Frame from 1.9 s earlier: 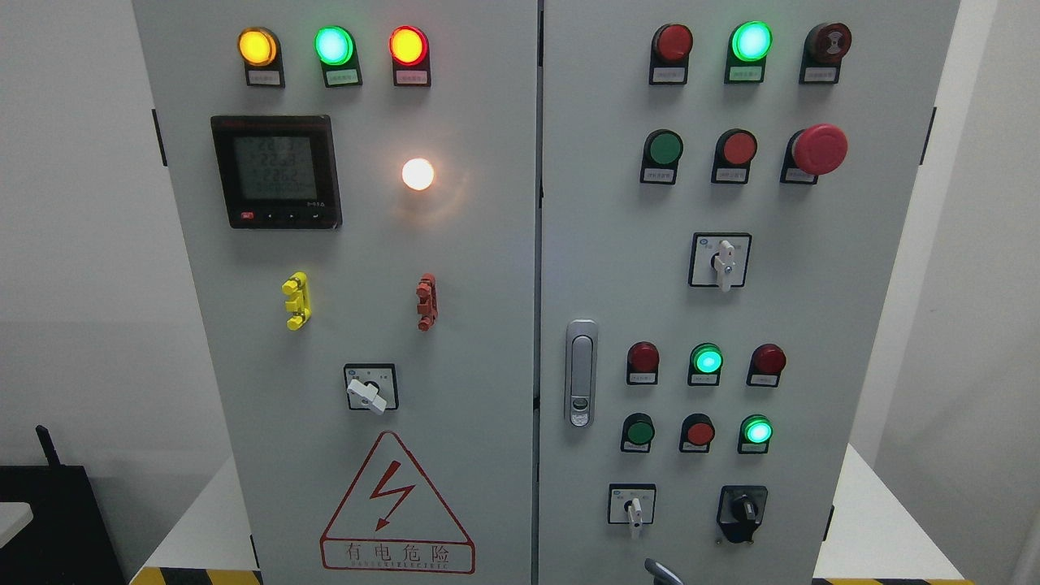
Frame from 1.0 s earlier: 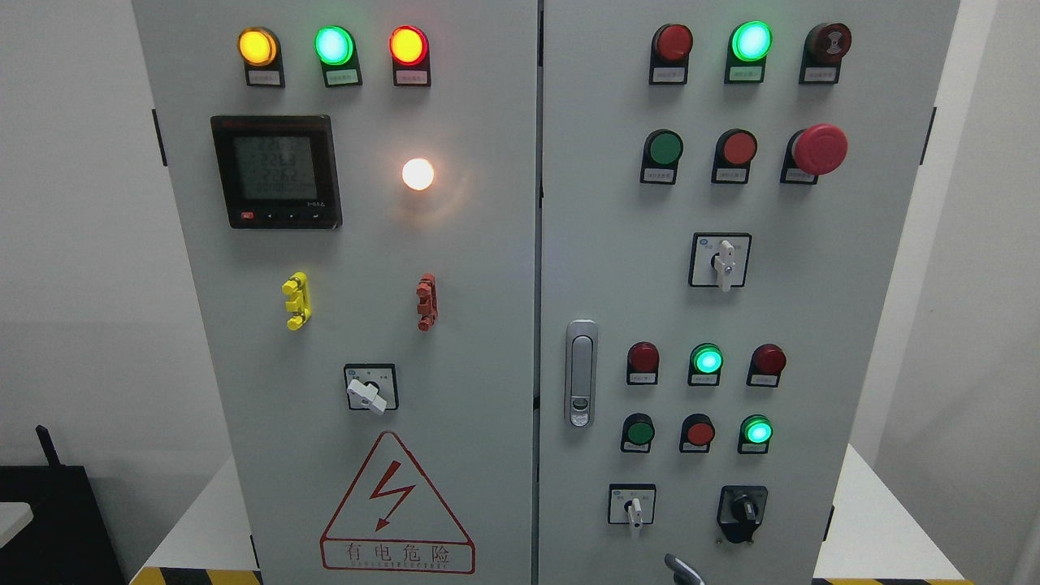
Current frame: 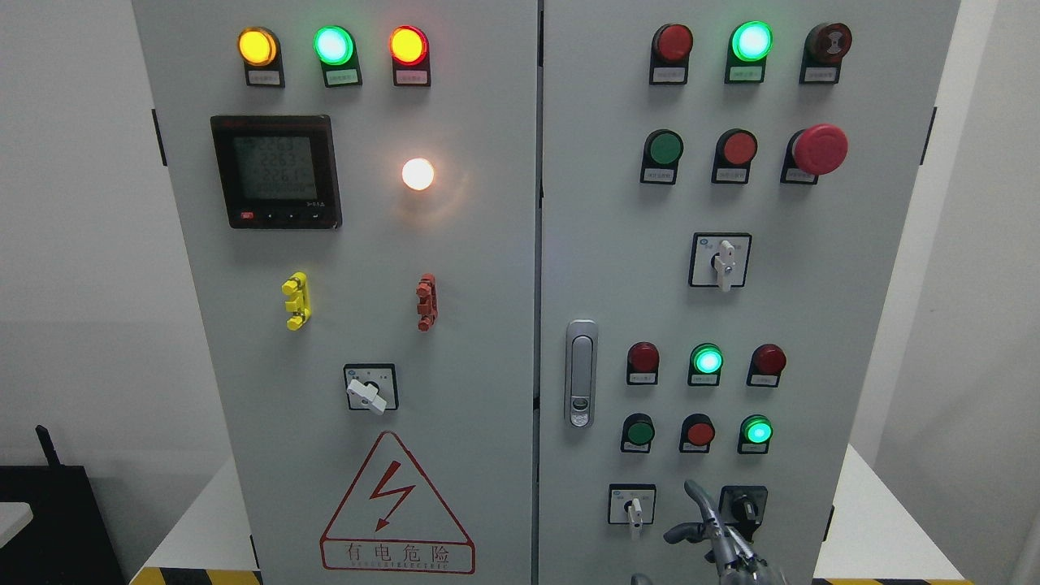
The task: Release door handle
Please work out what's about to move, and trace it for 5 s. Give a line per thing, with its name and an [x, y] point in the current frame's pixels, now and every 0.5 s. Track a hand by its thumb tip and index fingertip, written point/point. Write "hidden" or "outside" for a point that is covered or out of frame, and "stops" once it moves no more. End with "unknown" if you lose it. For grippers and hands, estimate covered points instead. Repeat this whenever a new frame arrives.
right robot hand: [637, 577]/[687, 483] [583, 557]/[624, 468] [540, 569]/[569, 474] [542, 550]/[571, 457] [544, 532]/[574, 440] [546, 514]/[577, 423] [550, 508]/[579, 418] stops

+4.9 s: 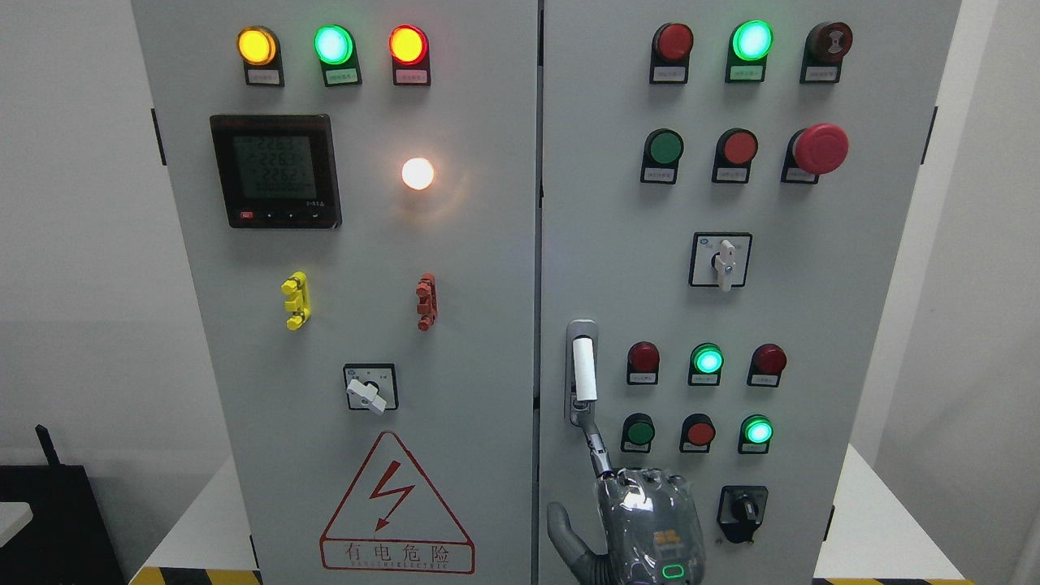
right robot hand: [552, 504]/[582, 414] [552, 500]/[580, 431] [555, 494]/[583, 456] [557, 482]/[595, 483] [556, 466]/[604, 487] [557, 447]/[607, 470] [559, 429]/[610, 452] [561, 411]/[611, 438] [565, 404]/[613, 432] [569, 400]/[616, 430] [573, 396]/[619, 429]

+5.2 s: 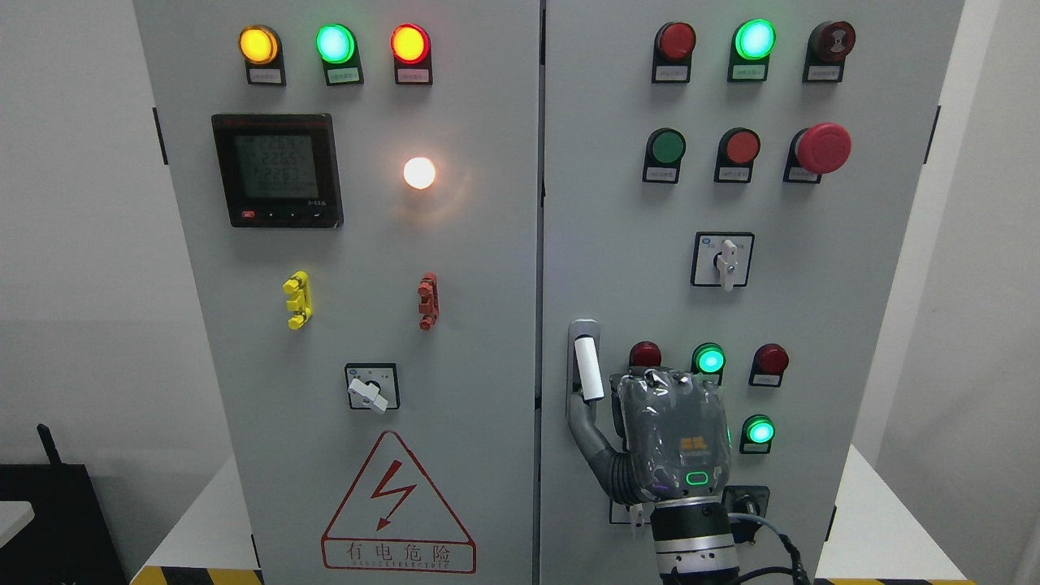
silver door handle: [588, 367] [591, 367] [594, 367] [595, 366] [596, 366] [597, 365] [600, 363] [603, 360] stops
right robot hand: [575, 395]/[621, 429] [580, 393]/[625, 427] [585, 392]/[628, 427] [588, 391]/[630, 427] [592, 390]/[633, 425] [596, 388]/[637, 422] [602, 384]/[642, 418] [609, 381]/[650, 414] [616, 376]/[656, 408] [617, 373]/[659, 405] [615, 386]/[651, 418]

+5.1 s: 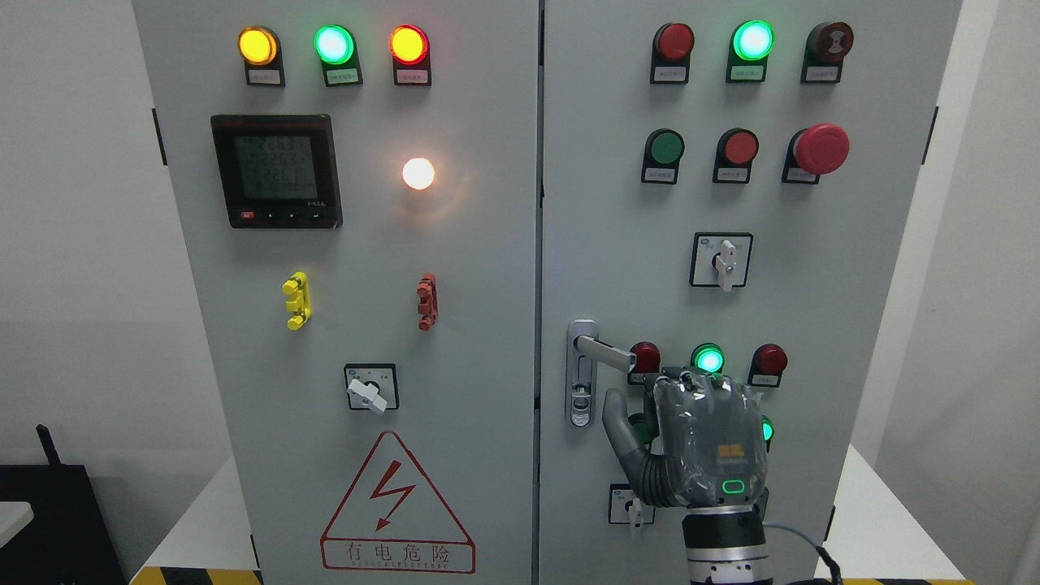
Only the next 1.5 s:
right robot hand: [614, 390]/[648, 422] [643, 407]/[683, 400] [671, 424]/[717, 377] [700, 440]/[752, 354]

